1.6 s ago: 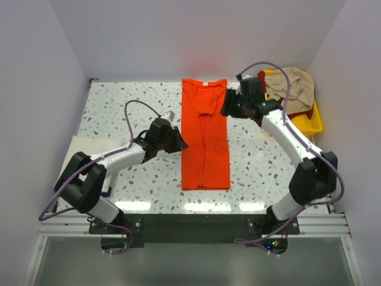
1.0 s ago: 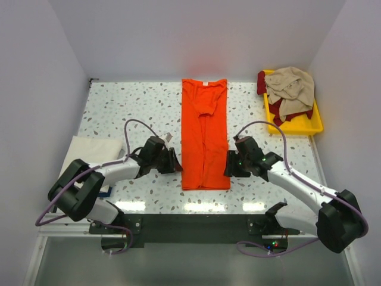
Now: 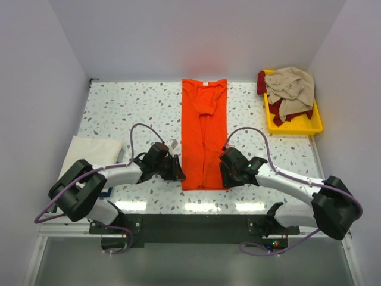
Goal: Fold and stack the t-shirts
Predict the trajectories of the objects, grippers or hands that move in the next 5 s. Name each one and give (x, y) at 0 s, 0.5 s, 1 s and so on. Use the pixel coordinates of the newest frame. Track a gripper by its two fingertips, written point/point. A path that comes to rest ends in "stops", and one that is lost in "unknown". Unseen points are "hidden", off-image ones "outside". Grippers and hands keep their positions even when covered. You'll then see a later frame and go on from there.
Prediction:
robot's left gripper: (182, 177)/(185, 177) (184, 178)/(184, 178) (183, 178)/(184, 178) (179, 180)/(182, 180) (194, 157)/(195, 157) (194, 158)/(195, 158) (194, 158)/(196, 158) (196, 151)/(201, 151) (183, 171)/(187, 170) (181, 185)/(186, 185) (182, 189)/(186, 189)
robot's right gripper: (223, 185)/(230, 184) (228, 187)/(229, 187) (232, 187)/(232, 187) (230, 185)/(234, 185) (206, 181)/(209, 180) (197, 183)/(200, 183) (205, 191)/(208, 190) (203, 179)/(211, 178) (226, 185)/(235, 186) (228, 186)/(236, 188) (230, 188)/(237, 191)

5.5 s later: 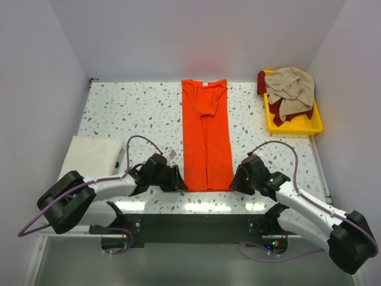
orange t-shirt: (206, 136) (206, 136) (206, 136) (206, 142) (207, 140) (207, 132) (208, 124) stops
robot's left gripper: (182, 189)/(187, 188) (184, 188)/(189, 187) (188, 190)/(188, 190) (182, 194)/(182, 194) (188, 184)/(188, 184) (197, 144)/(197, 144) (191, 126)/(191, 126) (190, 122)/(190, 122) (184, 122)/(191, 119) (193, 118)/(195, 118) (198, 125)/(199, 125)
robot's right gripper: (230, 187)/(236, 189) (229, 187)/(235, 189) (228, 188)/(229, 189) (223, 198)/(223, 198) (220, 186)/(220, 186) (217, 148)/(217, 148) (220, 131)/(220, 131) (226, 128)/(226, 128) (224, 123)/(227, 125) (216, 122)/(220, 123) (211, 128)/(213, 128)

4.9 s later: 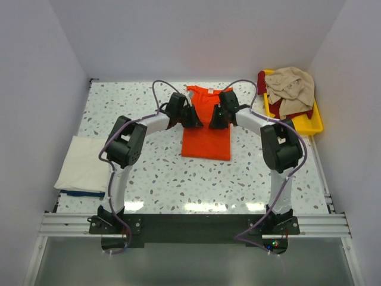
robot's left gripper: (202, 125)/(202, 125) (195, 123)/(196, 123) (195, 123)/(195, 123) (194, 122)/(195, 122) (184, 108)/(188, 106) (186, 119)/(190, 117) (186, 119)/(190, 117) (173, 125)/(180, 122) (174, 152)/(181, 150) (175, 155)/(181, 153) (177, 154)/(183, 152)
robot's right gripper: (210, 127)/(212, 127) (217, 125)/(219, 126) (222, 124)/(224, 125) (224, 123)/(226, 124) (228, 117)/(231, 119) (223, 128)/(226, 129) (225, 129)/(227, 131) (222, 151)/(227, 153) (222, 160)/(227, 163) (224, 161)/(230, 165) (227, 158)/(231, 162)

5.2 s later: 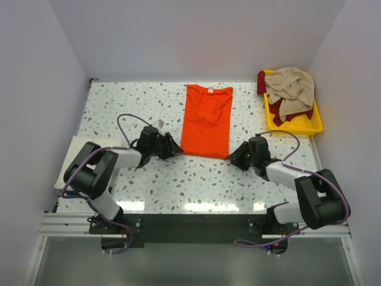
orange t-shirt: (207, 122) (207, 122) (206, 125) (204, 134) (203, 150) (204, 147) (204, 140) (202, 128) (201, 117) (203, 123) (205, 149)
robot's left gripper: (178, 153)/(183, 151) (180, 152)/(184, 150) (183, 154)/(183, 154) (179, 169)/(179, 169) (175, 182)/(175, 182) (185, 161)/(185, 161) (186, 134)/(186, 134) (188, 111)/(188, 111) (188, 98)/(188, 98) (184, 110)/(184, 110) (180, 141)/(180, 141)
robot's right gripper: (227, 158)/(231, 161) (225, 155)/(228, 158) (226, 158)/(226, 158) (229, 166)/(229, 166) (232, 185)/(232, 185) (232, 172)/(232, 172) (224, 141)/(224, 141) (223, 118)/(223, 118) (218, 106)/(218, 106) (219, 110)/(219, 110) (220, 136)/(220, 136)

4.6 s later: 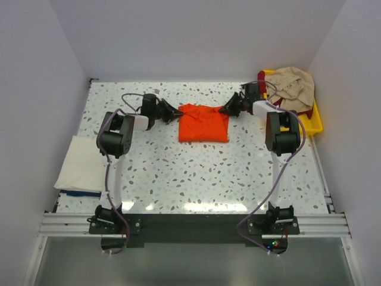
orange t-shirt: (204, 123) (205, 150) (204, 154) (205, 146) (205, 146) (207, 144) stops
robot's left gripper: (183, 113)/(183, 113) (179, 143)/(179, 143) (177, 133)/(177, 133) (172, 123)/(177, 119) (192, 126)/(192, 126) (187, 123)/(188, 123) (180, 111)/(183, 109) (192, 128)/(194, 127) (186, 124)/(190, 122) (177, 130)/(187, 126) (178, 144)/(188, 140)
robot's right gripper: (219, 112)/(219, 112) (221, 140)/(221, 140) (226, 131)/(226, 131) (226, 124)/(234, 129) (220, 126)/(225, 128) (221, 128)/(225, 130) (222, 122)/(226, 124) (209, 140)/(214, 142) (214, 152)/(218, 154) (222, 135)/(231, 138) (228, 138)/(239, 141)

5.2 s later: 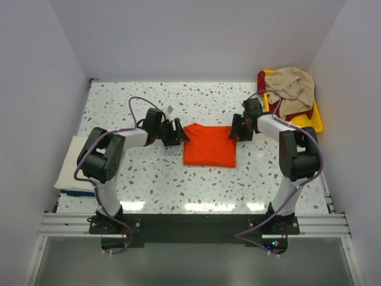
orange t-shirt: (210, 145) (211, 145) (211, 145) (207, 144) (179, 134) (142, 125) (113, 124) (99, 126) (93, 125) (90, 129) (90, 152)
robot's left gripper: (180, 143)/(189, 140) (183, 142)/(191, 140) (189, 142)/(192, 141) (187, 143)/(187, 143) (156, 129)/(156, 129) (123, 117)/(123, 117) (97, 114)/(97, 114) (86, 109)/(86, 109) (80, 108)/(80, 107) (72, 111)/(72, 111) (72, 155)/(79, 133)
robot's right gripper: (229, 137)/(239, 140) (231, 135)/(234, 136) (229, 134)/(232, 135) (224, 131)/(237, 134) (227, 120)/(240, 124) (217, 129)/(230, 132) (214, 131)/(227, 133) (214, 130)/(227, 132) (215, 129)/(228, 131) (217, 129)/(230, 131) (215, 141)/(229, 142)

